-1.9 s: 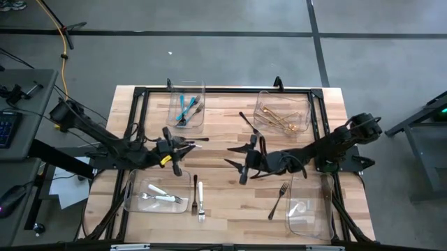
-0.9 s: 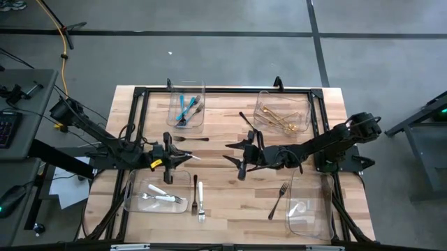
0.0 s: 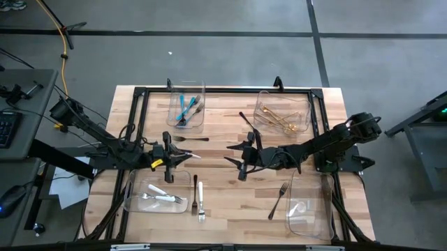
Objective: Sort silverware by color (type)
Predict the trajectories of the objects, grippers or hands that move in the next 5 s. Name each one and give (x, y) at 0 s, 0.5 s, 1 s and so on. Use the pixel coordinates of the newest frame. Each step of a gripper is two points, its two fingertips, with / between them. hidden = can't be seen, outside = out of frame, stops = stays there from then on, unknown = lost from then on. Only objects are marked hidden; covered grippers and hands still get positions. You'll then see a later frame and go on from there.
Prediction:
white-handled fork: (190, 154) (190, 154) (178, 171) (166, 188) (163, 192) (163, 189) stops
robot's left gripper: (192, 153)/(192, 154) (192, 153)/(192, 155) (187, 176)/(187, 178) (158, 187)/(158, 188) (159, 186)/(158, 188) (160, 185)/(159, 188) (176, 177)/(175, 186) (208, 161)/(208, 171) (211, 151)/(211, 161) (211, 146)/(212, 156) (211, 146)/(212, 155)

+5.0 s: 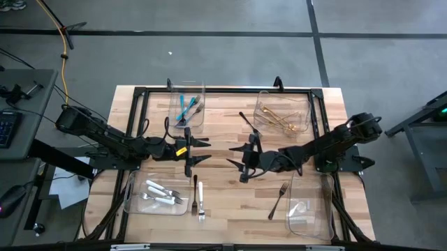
black fork: (251, 125) (251, 125) (251, 125) (251, 125) (251, 125) (251, 125) (251, 125) (251, 125) (252, 123) (247, 128) (238, 130)
robot's right gripper: (226, 159)/(229, 150) (232, 162)/(234, 153) (232, 166)/(234, 157) (252, 144)/(259, 141) (255, 140)/(262, 138) (257, 139)/(264, 136) (255, 138)/(262, 135) (255, 136)/(262, 134) (257, 136)/(260, 135) (253, 140)/(255, 138) (238, 144)/(240, 141)

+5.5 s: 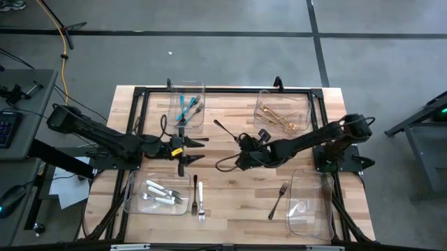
black fork: (229, 133) (228, 137) (221, 144) (237, 168) (253, 192) (298, 210) (313, 196) (306, 205) stops
robot's right gripper: (241, 145)/(243, 143) (242, 150)/(243, 148) (236, 156)/(236, 153) (235, 161)/(236, 158) (269, 195)/(269, 191) (324, 222)/(326, 219) (326, 208)/(329, 207) (317, 214)/(321, 211) (318, 216)/(324, 211) (276, 217)/(278, 211) (264, 212)/(264, 212)

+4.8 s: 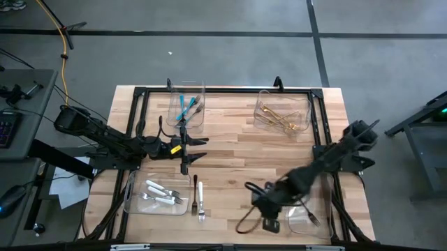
robot's right gripper: (263, 218)/(263, 217) (274, 203)/(275, 202) (280, 200)/(280, 200) (281, 200)/(281, 200) (280, 199)/(280, 199) (279, 200)/(279, 200) (278, 199)/(278, 199) (273, 193)/(273, 193) (271, 191)/(271, 191) (274, 196)/(274, 196) (286, 201)/(286, 201)

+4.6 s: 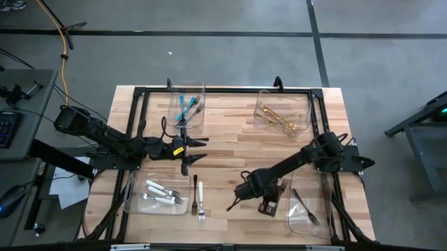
black fork: (279, 197) (281, 195) (279, 193) (274, 190) (267, 186) (258, 184) stops
robot's left gripper: (207, 146)/(207, 154) (207, 146)/(207, 155) (207, 146)/(207, 155) (207, 146)/(207, 155) (207, 146)/(207, 155) (207, 146)/(207, 155) (207, 147)/(207, 156) (216, 153)/(217, 161) (239, 168)/(238, 176) (241, 168)/(238, 174) (245, 171)/(241, 177)
robot's right gripper: (277, 199)/(277, 199) (285, 201)/(285, 201) (277, 198)/(277, 198) (278, 184)/(278, 184) (271, 172)/(271, 172) (248, 169)/(248, 169) (251, 170)/(251, 170) (260, 174)/(260, 174) stops

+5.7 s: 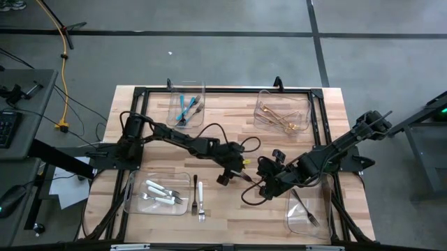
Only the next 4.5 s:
black fork: (257, 184) (257, 184) (258, 184) (256, 180) (242, 169) (223, 154) (215, 146) (214, 144) (214, 142) (219, 137)
robot's left gripper: (244, 169)/(241, 177) (244, 171)/(241, 178) (244, 172)/(241, 178) (243, 172)/(241, 175) (227, 160)/(226, 163) (208, 156)/(208, 159) (197, 148)/(198, 151) (197, 148)/(198, 151) (197, 146)/(198, 149) (205, 142)/(206, 145)
robot's right gripper: (257, 173)/(257, 173) (257, 174)/(257, 174) (257, 174)/(257, 174) (257, 174)/(257, 174) (258, 175)/(258, 175) (259, 169)/(259, 169) (239, 158)/(240, 158) (234, 153)/(235, 143) (233, 150)/(235, 141) (233, 144)/(236, 137)

